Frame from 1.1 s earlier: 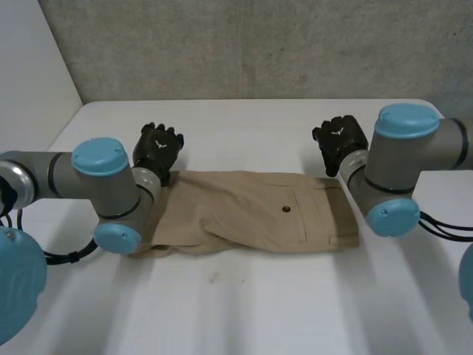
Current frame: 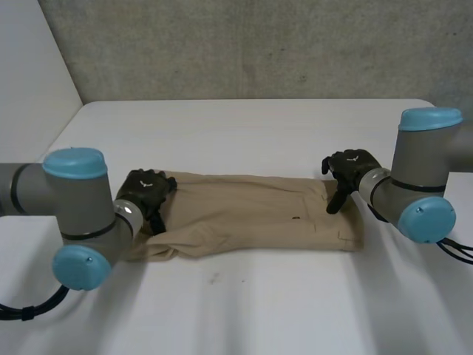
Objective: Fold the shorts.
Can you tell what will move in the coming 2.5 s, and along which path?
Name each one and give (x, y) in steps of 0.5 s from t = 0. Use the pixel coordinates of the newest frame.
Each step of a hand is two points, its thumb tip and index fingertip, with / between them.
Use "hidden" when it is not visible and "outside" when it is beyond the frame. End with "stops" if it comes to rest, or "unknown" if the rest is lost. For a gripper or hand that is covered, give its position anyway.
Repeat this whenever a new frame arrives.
khaki shorts: (244, 214) (241, 215) (257, 219) (285, 225) (262, 220) (245, 228)
left robot hand: (160, 232)/(174, 183) (147, 229)/(163, 170) (141, 233)/(156, 170) (138, 242)/(152, 177) (129, 246)/(143, 177) (136, 209)/(148, 137)
right robot hand: (331, 211)/(324, 169) (350, 237)/(335, 189) (379, 236)/(363, 197) (414, 218)/(404, 198) (240, 231)/(210, 200) (237, 217)/(197, 144)

